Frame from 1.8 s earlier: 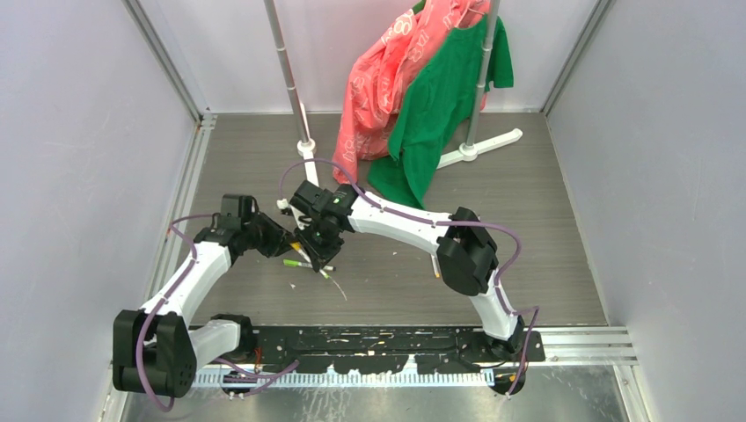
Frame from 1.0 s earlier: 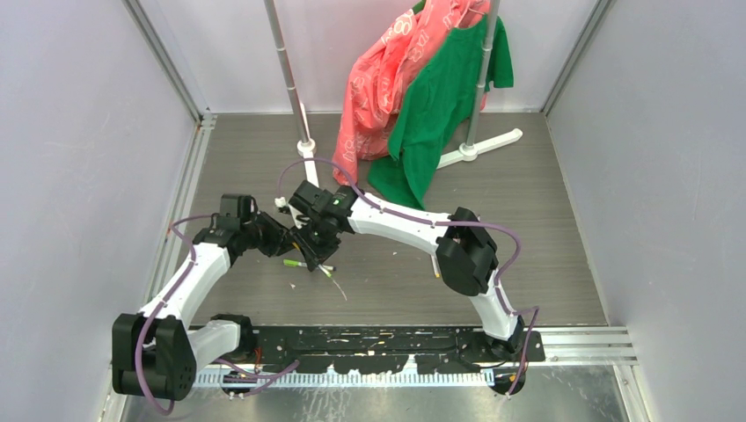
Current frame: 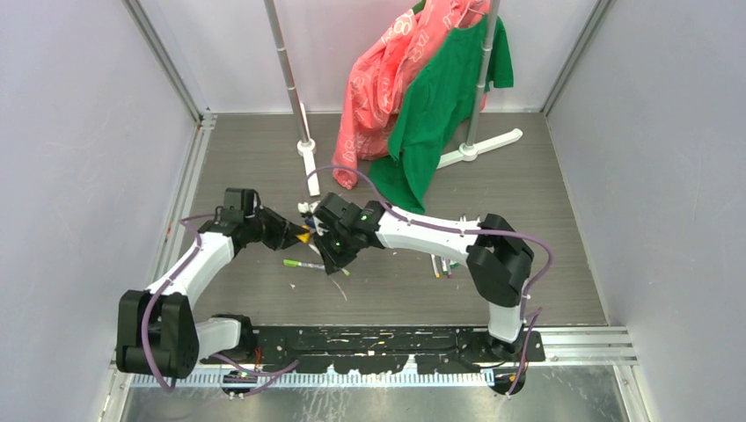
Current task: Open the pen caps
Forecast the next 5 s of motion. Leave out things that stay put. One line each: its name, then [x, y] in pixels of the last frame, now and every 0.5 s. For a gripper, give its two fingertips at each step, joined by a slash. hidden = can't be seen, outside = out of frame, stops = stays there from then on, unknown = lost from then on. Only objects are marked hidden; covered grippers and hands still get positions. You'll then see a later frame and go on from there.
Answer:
yellow pen cap: [303, 237] [293, 234] [286, 235] [294, 238] [299, 237] [304, 238] [304, 238] [304, 238] [304, 238] hidden hidden
white pen with yellow end: [328, 258] [355, 248] [384, 239] [407, 238] [416, 242] [434, 254] [436, 254] [436, 254] [436, 254] hidden hidden
robot's left gripper: [305, 236]/[306, 232] [297, 229]/[299, 226] [288, 236]/[290, 233] [295, 240]/[298, 238] [293, 241]/[302, 236] [286, 237]/[299, 229] [282, 236]/[296, 226] [279, 244]/[294, 232] [273, 256]/[289, 241] [271, 265]/[287, 248] [269, 271]/[284, 254]
robot's right gripper: [328, 271]/[331, 269] [344, 268]/[347, 266] [392, 247]/[395, 245] [412, 249]/[416, 249] [420, 253]/[424, 252] [425, 257]/[431, 255] [426, 252]/[435, 250] [362, 249]/[370, 243] [330, 256]/[339, 247] [318, 272]/[327, 263] [318, 274]/[327, 265]

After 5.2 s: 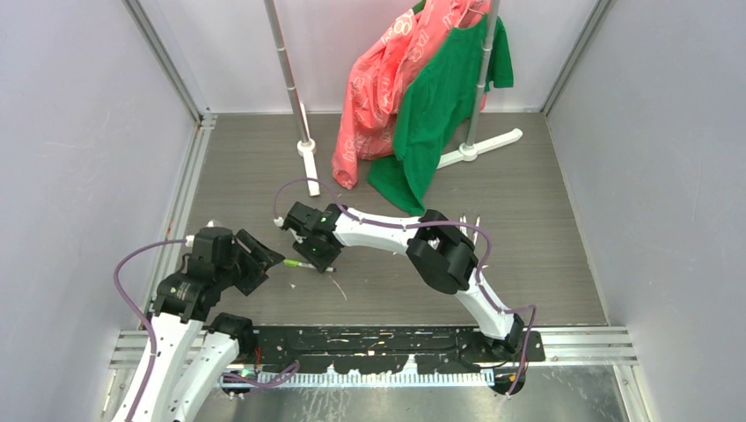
lime green pen cap: [291, 263] [302, 252] [310, 260] [311, 259] [304, 254] [300, 251] [301, 252] [303, 251] [305, 248] [310, 248] [312, 242]
white pen with dark end: [314, 266] [320, 265] [328, 275] [330, 274] [323, 269] [318, 266] [318, 266] [319, 265] [321, 264] [327, 263] [350, 268]
robot's left gripper: [267, 274]/[281, 256] [264, 279]/[278, 260] [267, 278]/[280, 259] [279, 265]/[292, 247] [291, 260]/[304, 242] [296, 257]/[307, 243] [303, 250]/[305, 247] [303, 247]/[305, 244] [309, 244]/[311, 241] [312, 245]/[314, 242] [326, 240]/[328, 237]
robot's right gripper: [322, 272]/[326, 266] [324, 270]/[327, 267] [340, 287]/[342, 285] [337, 284]/[340, 281] [333, 281]/[335, 279] [323, 273]/[326, 271] [323, 273]/[326, 271] [323, 272]/[326, 270] [322, 270]/[327, 266] [325, 267]/[328, 266] [345, 267]/[348, 265]

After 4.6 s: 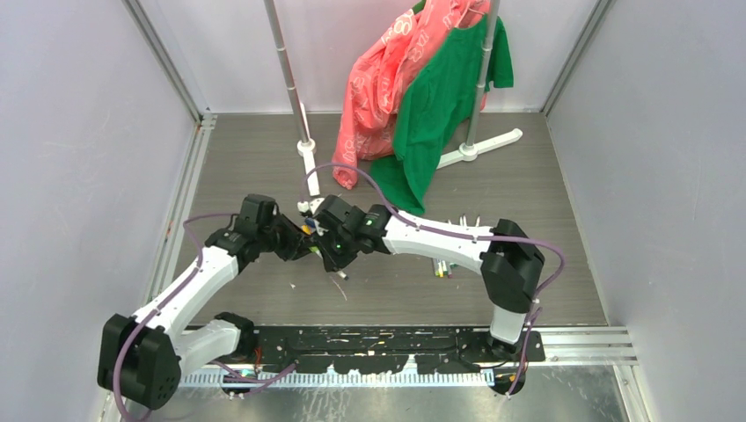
white pen with dark end: [330, 263] [358, 270] [383, 268] [405, 259] [424, 256] stops
robot's left gripper: [315, 245]/[317, 242] [318, 234]/[320, 231] [317, 237]/[320, 235] [322, 246]/[326, 245] [320, 250]/[325, 248] [316, 248]/[327, 243] [307, 240]/[325, 232] [279, 217]/[298, 208] [243, 212]/[264, 202] [233, 203]/[259, 192] [232, 201]/[257, 189]
robot's right gripper: [328, 268]/[330, 266] [359, 274]/[361, 273] [382, 268]/[385, 266] [413, 257]/[416, 256] [425, 262]/[429, 261] [425, 261]/[434, 259] [414, 240]/[427, 238] [452, 203]/[473, 204] [500, 185]/[533, 196] [497, 180]/[530, 193] [496, 178]/[529, 194]

